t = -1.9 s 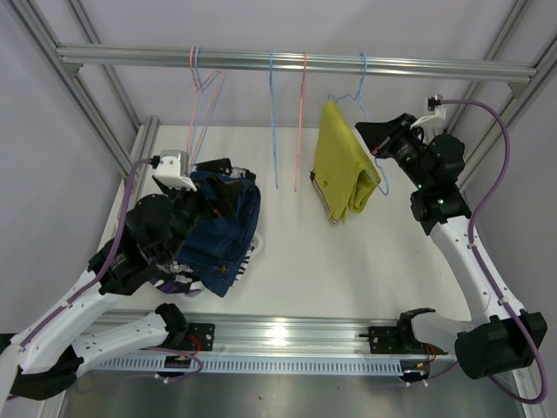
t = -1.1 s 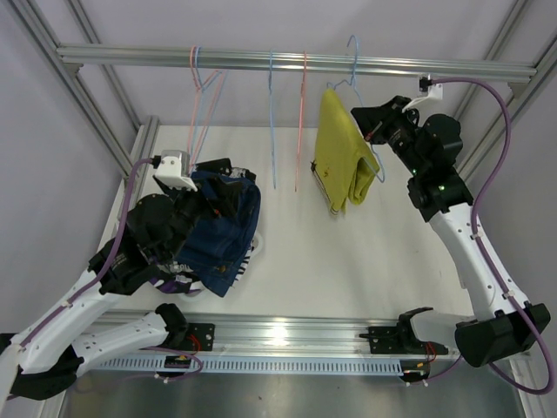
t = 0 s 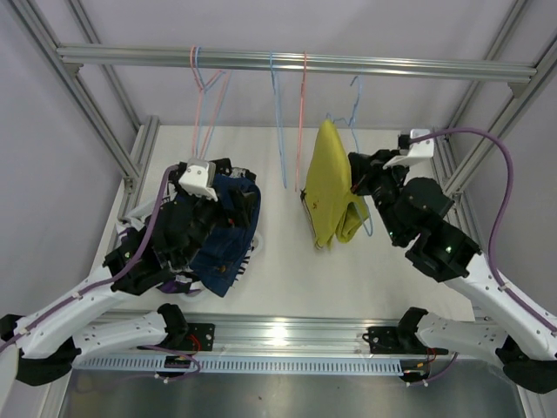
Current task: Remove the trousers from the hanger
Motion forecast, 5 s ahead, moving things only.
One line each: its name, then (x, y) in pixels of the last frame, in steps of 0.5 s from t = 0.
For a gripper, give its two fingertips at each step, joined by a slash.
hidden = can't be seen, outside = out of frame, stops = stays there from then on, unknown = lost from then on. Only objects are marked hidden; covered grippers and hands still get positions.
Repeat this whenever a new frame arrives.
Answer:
yellow trousers: (332, 187) (331, 204) (340, 214) (345, 217) (344, 220) (343, 220) (341, 221) (339, 222) (337, 223) (336, 224) (333, 224)
blue wire hanger: (352, 161) (351, 181) (359, 193) (361, 201) (360, 203) (360, 203) (359, 203) stops
left gripper: (253, 195)/(245, 225) (288, 225)/(260, 218) (302, 236)/(268, 230) (314, 251)/(275, 235) (342, 259)/(291, 234) (350, 247)/(299, 225) (351, 241)/(304, 218) (350, 238)/(307, 214) (349, 237)/(307, 213) (348, 235)/(307, 212) (347, 232)/(310, 212)
right gripper: (351, 155)/(353, 163) (347, 176)/(352, 178) (352, 183)/(357, 185) (355, 193)/(360, 195) (352, 196)/(358, 197) (352, 197)/(358, 198) (351, 197)/(357, 198) stops

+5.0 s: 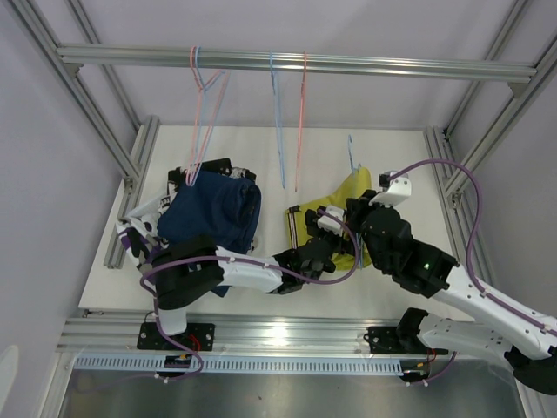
yellow trousers: (332, 224) (325, 218) (319, 221) (311, 211) (289, 202) (251, 203) (208, 198) (164, 197) (165, 206) (161, 222) (140, 229)
blue wire hanger: (356, 206) (354, 204) (349, 213) (346, 220) (342, 226) (344, 231) (344, 232) stops
blue wire hanger: (278, 120) (271, 120) (273, 120) (274, 120) (271, 120) (270, 118) (264, 115) (260, 116) (274, 119) stops
left gripper: (346, 232)/(310, 212) (336, 225)/(321, 216) (322, 222)/(309, 217) (305, 212)/(296, 207) (271, 203)/(265, 198) (220, 204)/(215, 197) (168, 202)/(166, 195) (110, 205)/(108, 198) (112, 206)/(109, 199) (101, 219)/(96, 212) (85, 229)/(79, 222)
right gripper: (348, 200)/(354, 201) (348, 201)/(353, 203) (345, 208)/(350, 210) (344, 219)/(349, 220) (343, 228)/(349, 229) (344, 232)/(350, 232) (344, 232)/(350, 232) stops

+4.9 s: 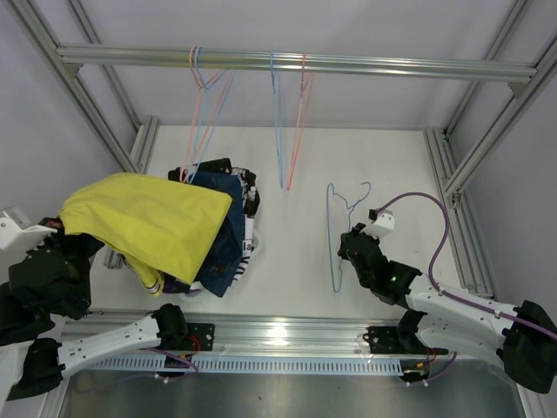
yellow trousers: (150, 226) (113, 237) (154, 235) (175, 235) (194, 233) (206, 232) (210, 233) stops
blue wire hanger: (341, 234) (339, 234) (339, 234) (340, 234) (341, 234) (342, 234) (343, 234) (345, 235) (346, 236) (344, 209) (338, 170)
left gripper: (89, 228)/(84, 221) (73, 230)/(66, 223) (141, 226)/(133, 220) (193, 221)/(185, 215) (234, 213)/(223, 203) (251, 203)/(232, 186) (241, 200)/(207, 185) (226, 202)/(188, 195) (212, 190)/(173, 186) (201, 164)/(154, 163) (186, 170)/(150, 178)
right gripper: (343, 236)/(349, 235) (341, 236)/(347, 235) (342, 237)/(348, 236) (344, 237)/(350, 237) (345, 237)/(351, 236) (346, 236)/(352, 235) (346, 236)/(352, 235) (347, 237)/(354, 236) (350, 238)/(356, 237) (348, 216)/(354, 216) (340, 178)/(346, 179)

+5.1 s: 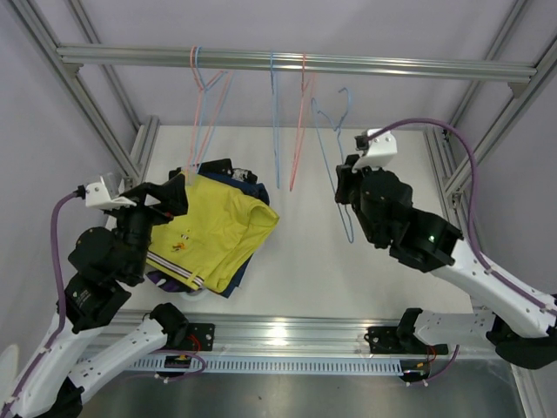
blue wire hanger: (336, 159) (327, 133) (339, 122) (339, 113) (336, 118) stops
pink wire hanger: (204, 115) (204, 115) (204, 115) (204, 115) (204, 115) (204, 115) (205, 115) (205, 115) (204, 115) (207, 114) (221, 114)
blue wire hanger: (208, 116) (208, 116) (209, 116) (208, 116) (208, 116) (209, 116) (209, 116) (210, 116) (207, 116) (209, 115) (223, 115)
left gripper: (182, 175)/(150, 186) (186, 177)/(153, 187) (188, 178)/(155, 187) (187, 178)/(154, 187) (187, 178)/(154, 187) (188, 177)/(153, 185) (190, 177)/(152, 183) (192, 162)/(142, 167) (197, 149)/(146, 157) (197, 153)/(173, 156) (209, 154)/(198, 154)
right gripper: (338, 167)/(343, 168) (324, 133)/(330, 132) (333, 117)/(340, 116) (334, 105)/(340, 104) (333, 109)/(339, 108) (340, 133)/(352, 136) (349, 163)/(369, 170) (368, 207)/(389, 216) (371, 223)/(394, 234) stops

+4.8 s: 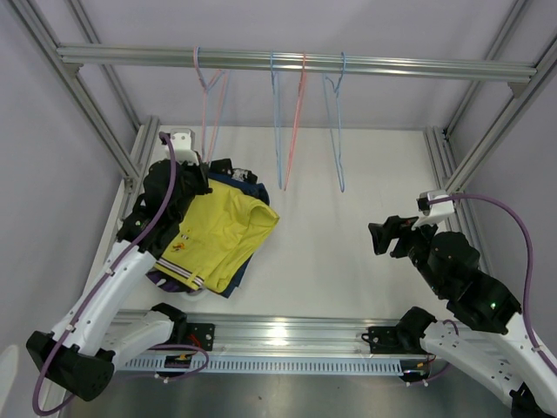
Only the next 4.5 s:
blue wire hanger: (276, 119) (272, 119) (284, 117) (306, 117) (330, 117) stops
pink wire hanger: (296, 121) (300, 121) (304, 120) (312, 119) (334, 118) stops
pink wire hanger: (211, 114) (242, 115) (275, 115) (303, 116) (327, 117) (323, 119) stops
blue wire hanger: (212, 115) (244, 115) (278, 115) (306, 116) (330, 117) (327, 119) stops
left gripper: (198, 154)/(186, 155) (233, 152)/(222, 152) (268, 151)/(256, 150) (297, 151)/(285, 148) (323, 152)/(307, 147) (330, 156)/(292, 146) (297, 151)/(234, 138) (240, 173)/(187, 168) (209, 188)/(168, 190) (211, 188)/(169, 189)
right gripper: (370, 226)/(393, 237) (370, 227)/(393, 238) (370, 227)/(393, 238) (371, 227)/(394, 238) (372, 227)/(396, 239) (372, 227)/(396, 239) (371, 227)/(393, 237) (363, 225)/(385, 232) (360, 223)/(380, 228) (369, 220)/(387, 225)

